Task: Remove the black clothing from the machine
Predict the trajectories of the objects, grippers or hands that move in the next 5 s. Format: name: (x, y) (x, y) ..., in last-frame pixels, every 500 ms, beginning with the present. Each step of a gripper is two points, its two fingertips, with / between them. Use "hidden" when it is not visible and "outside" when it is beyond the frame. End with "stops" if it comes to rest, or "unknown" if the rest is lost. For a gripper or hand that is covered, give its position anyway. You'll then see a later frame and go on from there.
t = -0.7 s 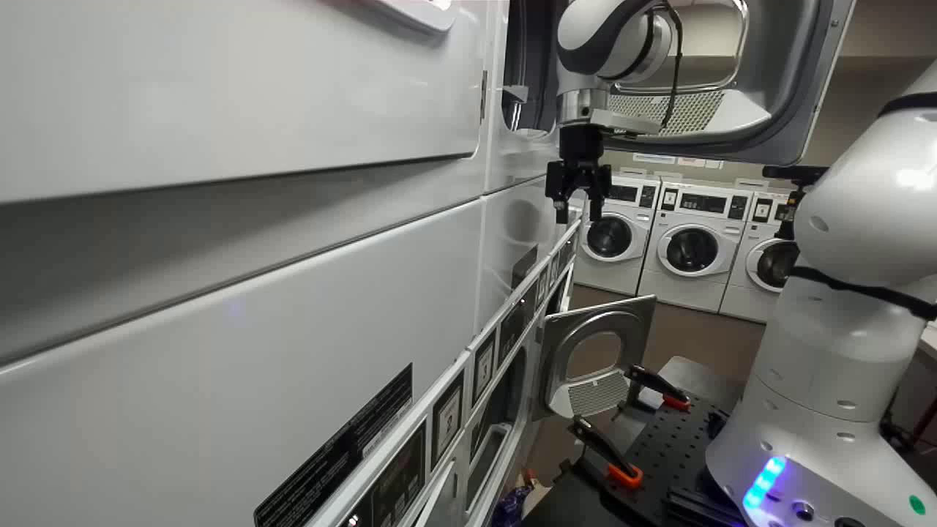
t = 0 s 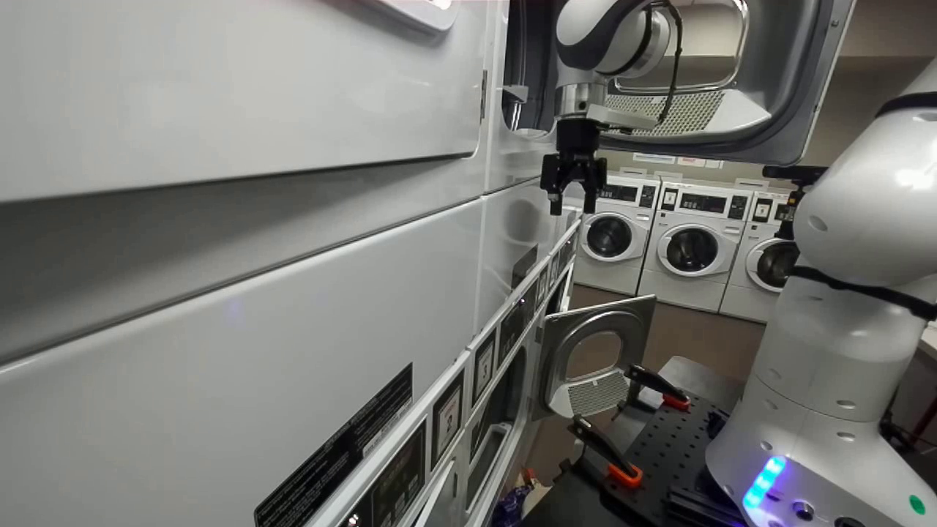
black clothing: hidden hidden hidden hidden hidden hidden hidden hidden (498, 111) (505, 107) (517, 101)
gripper: (586, 213)/(556, 215) (549, 147)/(521, 146) (530, 125)/(504, 120) (492, 120)/(470, 108) (469, 136)/(447, 121) (452, 149)/(439, 141) (444, 148)/(441, 146) (459, 143)/(456, 142) (487, 127)/(484, 125) (511, 113)/(508, 111) (541, 89)/(540, 86)

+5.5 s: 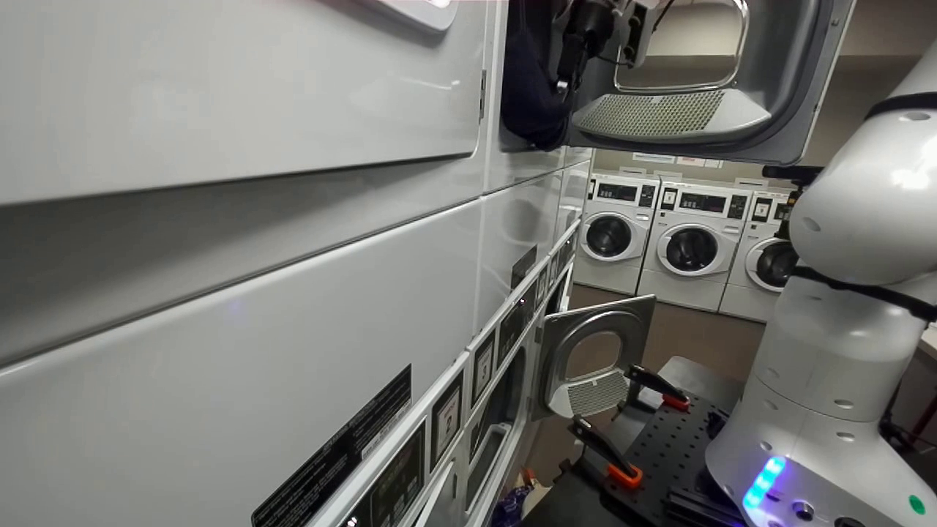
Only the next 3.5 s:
black clothing: (529, 97) (552, 166) (594, 356) (607, 390) (594, 391) (589, 392) hidden hidden
gripper: (554, 114)/(554, 111) (592, 216)/(592, 215) (656, 319)/(657, 320) (660, 343)/(659, 346) (619, 333)/(617, 335) (611, 331)/(608, 333) (614, 323)/(599, 333) (606, 303)/(583, 317)

